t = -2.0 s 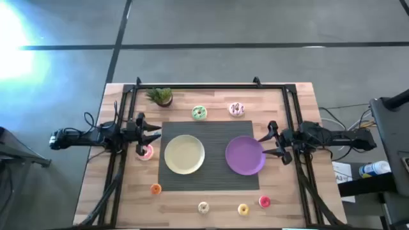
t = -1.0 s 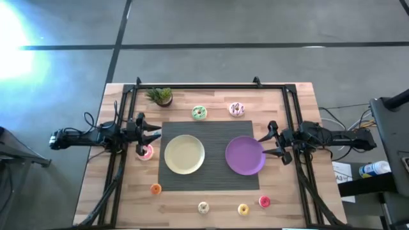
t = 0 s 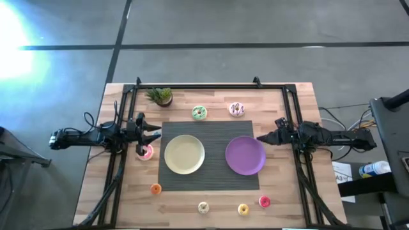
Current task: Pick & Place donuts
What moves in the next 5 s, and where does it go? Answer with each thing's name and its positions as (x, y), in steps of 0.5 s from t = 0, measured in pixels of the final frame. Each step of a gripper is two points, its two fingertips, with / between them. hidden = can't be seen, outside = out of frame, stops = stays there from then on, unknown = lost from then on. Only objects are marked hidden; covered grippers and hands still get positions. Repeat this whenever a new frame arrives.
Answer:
pale donut with chocolate drizzle: (236, 109) (236, 109) (236, 109) (236, 109) (236, 109) (240, 112) (243, 133) (243, 146) stops
robot's right gripper: (259, 137)/(257, 138) (253, 123)/(255, 126) (245, 113)/(250, 114) (238, 110)/(246, 108) (236, 111)/(245, 108) (241, 107)/(241, 107) (248, 140)/(248, 139) (245, 144)/(250, 139) (216, 121)/(221, 117) (203, 112)/(210, 107) (201, 112)/(207, 106)

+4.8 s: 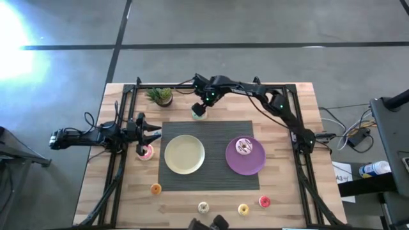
robot's left gripper: (162, 130)/(162, 136) (162, 130)/(162, 136) (162, 130)/(162, 136) (161, 127)/(162, 133) (156, 114)/(156, 115) (172, 110)/(174, 112) (192, 108)/(195, 110) (195, 105)/(198, 108) (193, 101)/(197, 104) (192, 104)/(198, 108) (192, 110)/(198, 113)
robot's right gripper: (199, 112)/(206, 106) (202, 111)/(207, 106) (192, 108)/(198, 104) (196, 99)/(200, 92) (218, 104)/(224, 98) (231, 104)/(238, 100) (237, 110)/(244, 106) (239, 111)/(246, 106) stops

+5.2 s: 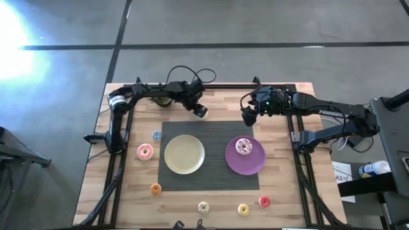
green frosted donut: (201, 112) (204, 112) (229, 133) (244, 148) (253, 156) (252, 159) stops
robot's left gripper: (196, 108)/(200, 111) (203, 110)/(203, 110) (228, 128)/(228, 128) (241, 147)/(241, 147) (251, 149)/(251, 149) (250, 153)/(252, 158) (225, 142)/(228, 149) (176, 140)/(182, 145) (142, 145)/(148, 149) (140, 146)/(146, 150) (145, 150)/(147, 151)
robot's right gripper: (242, 109)/(248, 103) (244, 106)/(250, 101) (259, 97)/(267, 94) (266, 102)/(273, 99) (276, 103)/(283, 99) (273, 104)/(280, 100) (273, 106)/(279, 102) (270, 109)/(276, 104) (264, 107)/(270, 102) (259, 109)/(266, 104) (257, 108)/(264, 103)

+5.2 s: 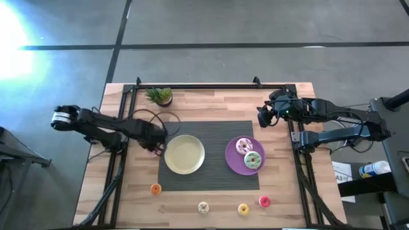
large pink sprinkled donut: (155, 145) (214, 137) (240, 152) (236, 155) (236, 155) (236, 155) (236, 155) (236, 155) (239, 156) stops
small blue donut: hidden (157, 135) hidden hidden (157, 135) (157, 135) (157, 135) hidden hidden hidden (183, 142)
robot's left gripper: (154, 146)/(154, 146) (214, 135)/(214, 135) (239, 151)/(239, 151) (232, 150)/(236, 156) (216, 140)/(220, 148) (166, 127)/(172, 131) (150, 133)/(157, 134) (154, 135)/(158, 135) (175, 128)/(175, 128) (184, 145)/(185, 146) (175, 144)/(179, 148)
robot's right gripper: (257, 108)/(264, 103) (257, 110)/(263, 105) (265, 110)/(271, 105) (267, 109)/(273, 104) (267, 109)/(273, 104) (267, 109)/(272, 104) (264, 108)/(269, 103) (259, 110)/(265, 106) stops

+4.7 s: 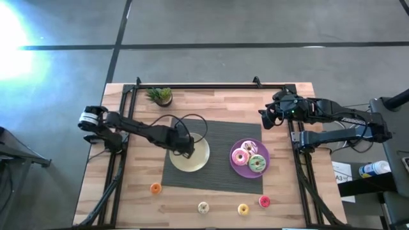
small orange donut with red icing: (156, 189) (156, 189) hidden hidden (175, 181) (190, 155) (197, 151) (197, 150) (197, 149) (204, 151) (196, 144)
robot's left gripper: (181, 143)/(184, 145) (175, 157)/(177, 161) (153, 184)/(155, 190) (157, 187)/(159, 190) (170, 185)/(170, 185) (190, 152)/(190, 152) (197, 149)/(197, 149) (197, 146)/(197, 146) (197, 146)/(197, 146) (193, 134)/(195, 137) (177, 125)/(181, 130)
robot's right gripper: (259, 111)/(265, 107) (259, 112)/(265, 107) (259, 112)/(265, 107) (259, 112)/(264, 107) (240, 129)/(240, 122) (221, 147)/(219, 138) (209, 152)/(204, 142) (202, 153)/(197, 145) (199, 151)/(198, 148) (204, 150)/(204, 150) (198, 143)/(198, 143)

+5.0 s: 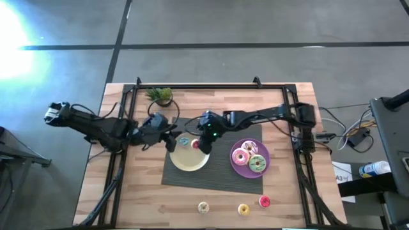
robot's left gripper: (177, 125)/(181, 130) (174, 131)/(178, 136) (173, 140)/(177, 145) (190, 176)/(191, 183) (204, 204)/(204, 211) (205, 199)/(206, 206) (205, 197)/(206, 205) (201, 193)/(203, 200) (203, 195)/(204, 202) (202, 194)/(202, 194) (184, 152)/(184, 152)
robot's right gripper: (198, 143)/(198, 143) (195, 145)/(196, 143) (197, 138)/(199, 132) (218, 127)/(221, 120) (242, 134)/(245, 127) stops

